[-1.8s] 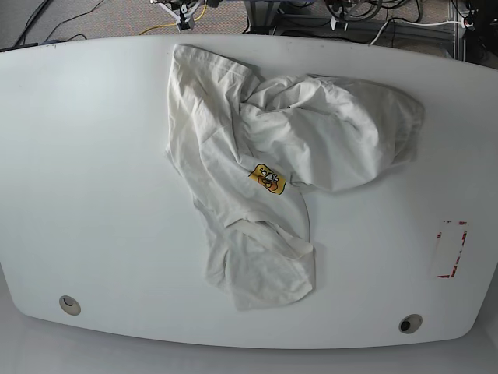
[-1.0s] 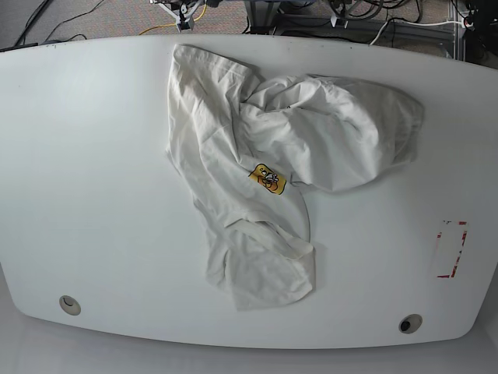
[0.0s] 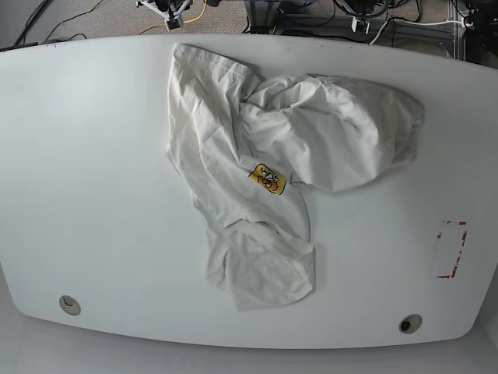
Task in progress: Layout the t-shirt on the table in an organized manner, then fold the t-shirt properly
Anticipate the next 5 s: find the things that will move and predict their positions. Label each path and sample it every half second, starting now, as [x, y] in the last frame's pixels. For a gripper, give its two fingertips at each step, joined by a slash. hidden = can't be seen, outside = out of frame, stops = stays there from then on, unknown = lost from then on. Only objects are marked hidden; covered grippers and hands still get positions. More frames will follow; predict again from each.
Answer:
robot's left gripper: [351, 24]/[351, 24] [351, 27]/[351, 27] [354, 24]/[354, 24] [354, 8]/[354, 8] outside outside outside outside outside [382, 24]/[381, 24] [394, 74]/[394, 74]
robot's right gripper: [188, 11]/[183, 12] [189, 16]/[187, 16] [189, 7]/[188, 8] outside outside outside outside outside outside [135, 18]/[133, 19] [138, 66]/[136, 66]

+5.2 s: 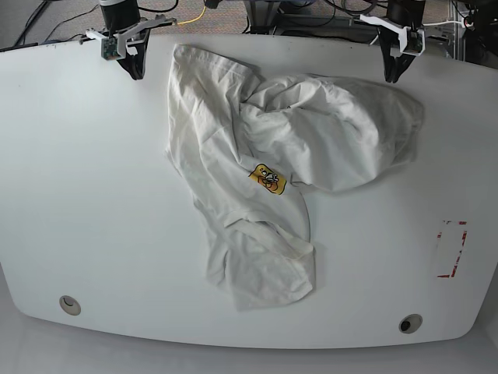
robot's left gripper: [396, 86]/[393, 85] [412, 113]/[383, 109] [417, 132]/[388, 126] [425, 133]/[396, 128] [425, 133]/[395, 128] [425, 133]/[396, 129] [424, 131]/[395, 126] [424, 131]/[395, 126] [423, 126]/[395, 123] [461, 128]/[436, 134] [444, 123]/[415, 126]
robot's right gripper: [140, 79]/[138, 80] [164, 94]/[133, 95] [193, 114]/[157, 119] [196, 161]/[159, 167] [201, 187]/[167, 193] [204, 181]/[173, 189] [206, 178]/[186, 184] [197, 182]/[196, 182] [186, 189]/[184, 190] [184, 187]/[183, 187] [185, 184]/[184, 184]

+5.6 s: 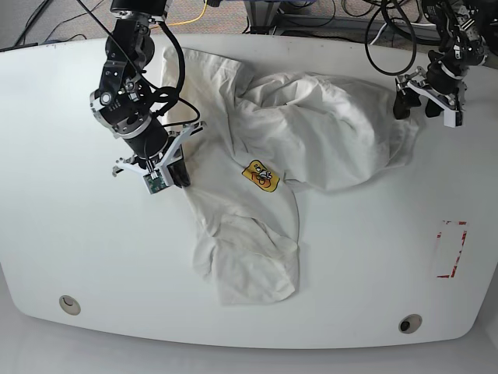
white t-shirt: [269, 157] [269, 157] [269, 157] [264, 171] [271, 209] [268, 273] [236, 318] [238, 353] [253, 354] [257, 337] [257, 326]
robot's left gripper: [426, 119]/[399, 120] [408, 128]/[383, 127] [397, 131]/[396, 131] [435, 186]/[434, 185] [465, 282]/[464, 282] outside outside outside outside outside outside
robot's right gripper: [185, 185]/[184, 186] [185, 186]/[184, 186] [184, 186]/[182, 187] [148, 214]/[147, 215] [103, 273]/[101, 274] [53, 344]/[52, 344] outside outside outside outside outside

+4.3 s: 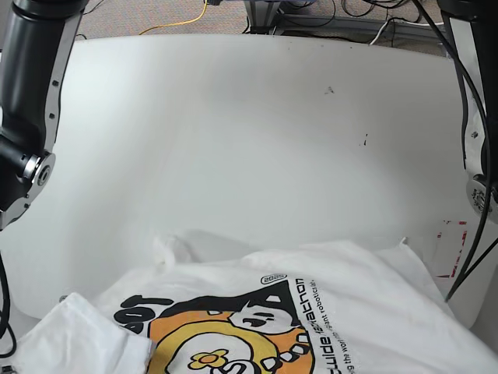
white t-shirt: [257, 341] [257, 330] [257, 319] [257, 342] [255, 340] [244, 243] [240, 173] [249, 156] [253, 146] stops
robot's left gripper: outside outside outside outside [493, 357]/[492, 357] [434, 194]/[433, 194] [427, 115]/[426, 115] [441, 95]/[441, 95] [444, 80]/[443, 79] [461, 80]/[436, 75] [478, 108]/[450, 104]
robot's right gripper: outside outside outside outside [15, 336]/[14, 336] [52, 197]/[51, 197] [79, 122]/[78, 122] [91, 88]/[90, 88] [109, 64]/[84, 77] [116, 60]/[78, 80] [97, 84]/[57, 100]

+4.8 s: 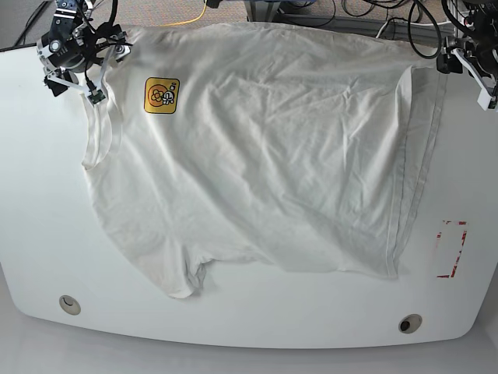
robot's left gripper: [471, 87]/[444, 81] [488, 163]/[459, 160] [479, 234]/[453, 241] [446, 257]/[420, 263] [443, 257]/[419, 263] [446, 265]/[421, 272] [436, 262]/[412, 271] [431, 249]/[399, 258] [419, 235]/[387, 244] [392, 241]/[364, 246] [382, 242]/[356, 246]
robot's right gripper: [113, 67]/[74, 85] [88, 127]/[46, 139] [93, 200]/[54, 202] [117, 225]/[83, 224] [125, 226]/[95, 220] [129, 228]/[110, 224] [125, 226]/[120, 225] [125, 226]/[120, 225] [125, 224]/[121, 223] [125, 222]/[121, 221] [119, 217]/[118, 217]

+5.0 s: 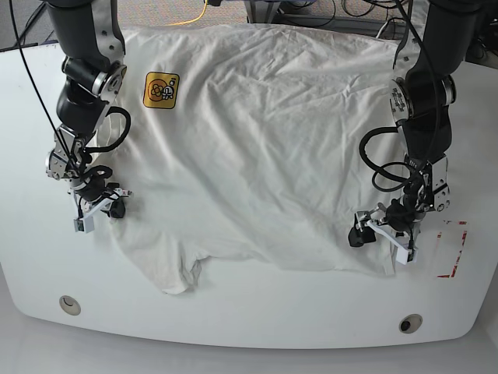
white t-shirt: [253, 140] [252, 139] [252, 137] [252, 133] [252, 130] [252, 130] [253, 123] [255, 112] stops
robot's left gripper: [383, 242]/[356, 246] [379, 234]/[363, 237] [398, 198]/[390, 198] [412, 183]/[400, 183] [402, 201]/[384, 199] [381, 209]/[380, 208] [387, 181]/[386, 181] [407, 161]/[407, 160] [427, 181]/[399, 175] [418, 210]/[391, 211] [407, 223]/[383, 227]
robot's right gripper: [119, 217]/[118, 217] [123, 216]/[121, 216] [116, 197]/[115, 197] [117, 186]/[116, 186] [120, 187]/[119, 187] [121, 188]/[119, 188] [121, 190]/[119, 190] [122, 191]/[121, 191] [126, 192]/[124, 192] stops

